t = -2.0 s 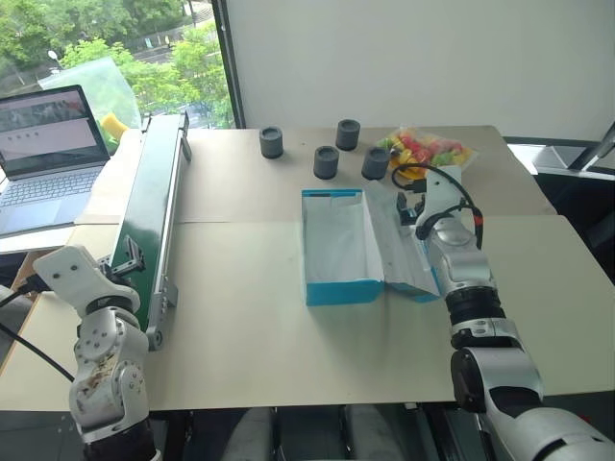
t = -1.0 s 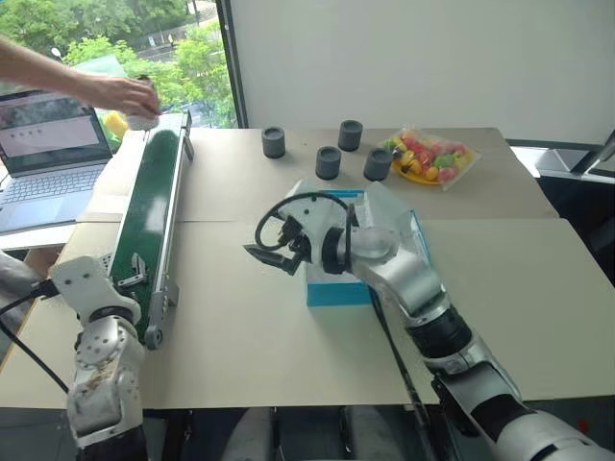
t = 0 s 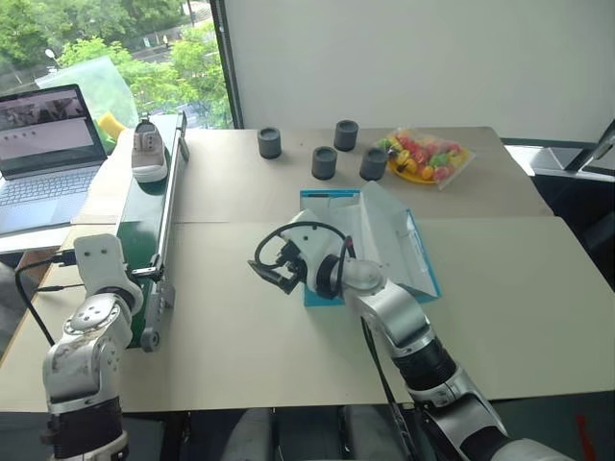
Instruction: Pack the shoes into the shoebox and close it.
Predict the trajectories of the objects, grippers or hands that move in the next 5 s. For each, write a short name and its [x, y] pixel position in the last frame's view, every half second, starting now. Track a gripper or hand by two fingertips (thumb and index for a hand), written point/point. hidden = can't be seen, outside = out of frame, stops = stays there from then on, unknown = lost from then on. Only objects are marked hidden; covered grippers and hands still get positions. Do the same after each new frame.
grey-brown sneaker with white sole: [149, 152] [140, 182] [135, 209] [139, 219] [140, 224] [136, 243] [123, 252] [110, 250] [91, 254] [57, 138] [217, 188]
left gripper: [102, 259]/[156, 255] [104, 261]/[158, 258] [105, 262]/[158, 259] [111, 263]/[162, 261] [114, 263]/[164, 260] [128, 264]/[167, 262] [125, 265]/[163, 264] [113, 263]/[152, 262] [117, 259]/[134, 259] [97, 172]/[114, 175] [223, 231]/[235, 240]
right gripper: [248, 261]/[256, 257] [253, 261]/[261, 257] [255, 260]/[263, 256] [258, 257]/[266, 254] [260, 256]/[267, 254] [263, 260]/[269, 256] [263, 261]/[270, 257] [263, 259]/[270, 256] [266, 256]/[272, 253] [265, 249]/[273, 246] [267, 182]/[280, 190]

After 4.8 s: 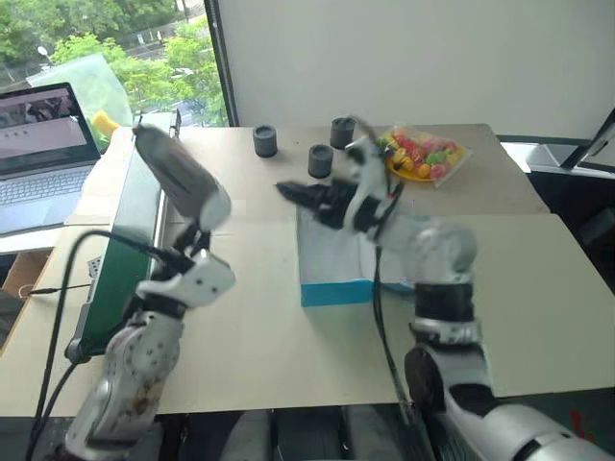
grey-brown sneaker with white sole: [183, 178] [269, 205] [270, 201] [271, 198] [286, 205] [324, 224] [362, 244] [347, 247] stops
grey-brown sneaker with white sole: hidden hidden hidden hidden hidden hidden hidden hidden [129, 101] [142, 120] [147, 147]
blue shoebox with hinged lid: [343, 248] [343, 248] [343, 248] [343, 248] [345, 247] [350, 243] [356, 240] [346, 246] stops
left gripper: [194, 220]/[209, 226] [266, 249]/[274, 260] [266, 244]/[280, 263] [266, 240]/[287, 267] [267, 243]/[287, 270] [270, 254]/[292, 278] [274, 266]/[297, 285] [265, 259]/[289, 278] [149, 260]/[191, 263] [86, 265]/[138, 260] [85, 270]/[138, 266]
right gripper: [275, 185]/[285, 182] [256, 177]/[272, 202] [259, 181]/[271, 200] [262, 185]/[270, 199] [278, 195]/[284, 205] [311, 215]/[318, 219] [345, 236]/[352, 233] [336, 205]/[346, 165] [293, 223]/[311, 192] [262, 251]/[282, 220] [251, 260]/[271, 226]
human hand: outside outside outside outside outside outside outside outside [125, 93]/[141, 93] [101, 97]/[115, 90] outside

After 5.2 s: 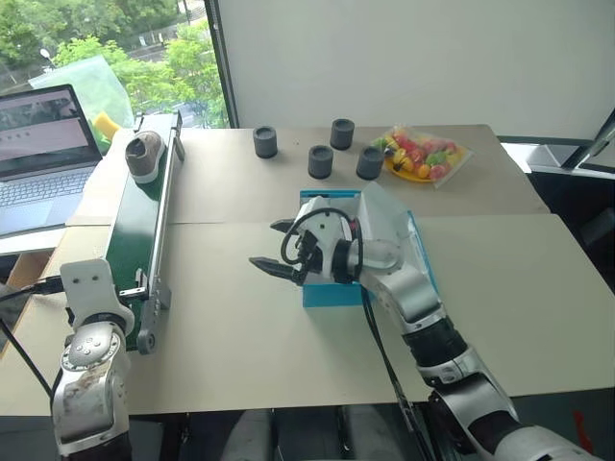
grey-brown sneaker with white sole: [145, 157] [138, 184] [130, 217] [125, 252] [101, 173] [275, 190] [294, 186] [308, 197] [326, 209] [334, 229] [320, 251]
left gripper: [86, 272]/[140, 269] [91, 270]/[144, 267] [90, 269]/[141, 264] [104, 274]/[145, 269] [96, 208]/[111, 212] [258, 221]/[276, 228] [274, 213]/[293, 227] [271, 223]/[297, 242] [267, 236]/[300, 261] [270, 247]/[306, 278] [281, 260]/[315, 294]
right gripper: [249, 259]/[269, 226] [249, 256]/[272, 225] [246, 255]/[270, 223] [250, 245]/[276, 215] [254, 218]/[283, 203] [283, 168]/[293, 197] [292, 183]/[296, 195] [307, 192]/[311, 198] [325, 202]/[329, 202] [330, 220]/[335, 215] [313, 241]/[317, 234]

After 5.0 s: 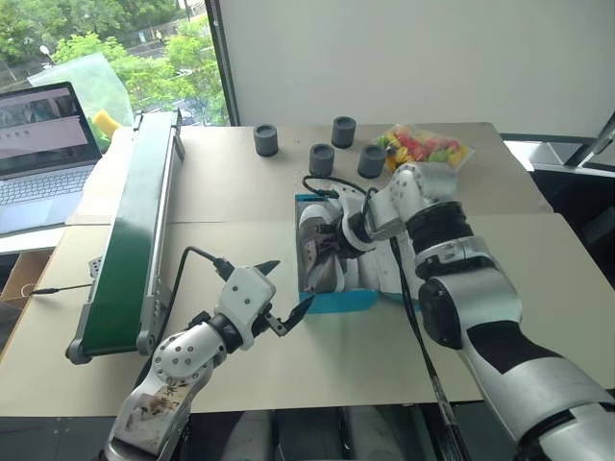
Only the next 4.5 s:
grey-brown sneaker with white sole: [344, 255] [345, 255] [347, 255] [348, 256] [350, 256] [338, 244] [327, 231] hidden hidden hidden
grey-brown sneaker with white sole: [320, 251] [318, 259] [321, 260] [323, 261] [324, 261] [314, 249] [304, 237] hidden hidden hidden
blue shoebox with hinged lid: [339, 254] [337, 255] [341, 255] [343, 255] [345, 255] [339, 244] [334, 233] [312, 232] [312, 240] [313, 245]
left gripper: [281, 260]/[315, 294] [280, 259]/[315, 293] [283, 257]/[317, 293] [283, 257]/[317, 293] [282, 257]/[315, 293] [282, 255]/[314, 290] [282, 252]/[313, 288] [278, 251]/[312, 285] [252, 256]/[289, 287] [250, 259]/[288, 286]
right gripper: [313, 241]/[317, 234] [297, 244]/[303, 237] [299, 162]/[307, 158] [349, 257]/[356, 247] [378, 328]/[386, 314] [370, 292]/[378, 280] [362, 255]/[369, 246] [336, 230]/[339, 225] [287, 206]/[293, 203] [285, 232]/[290, 228]

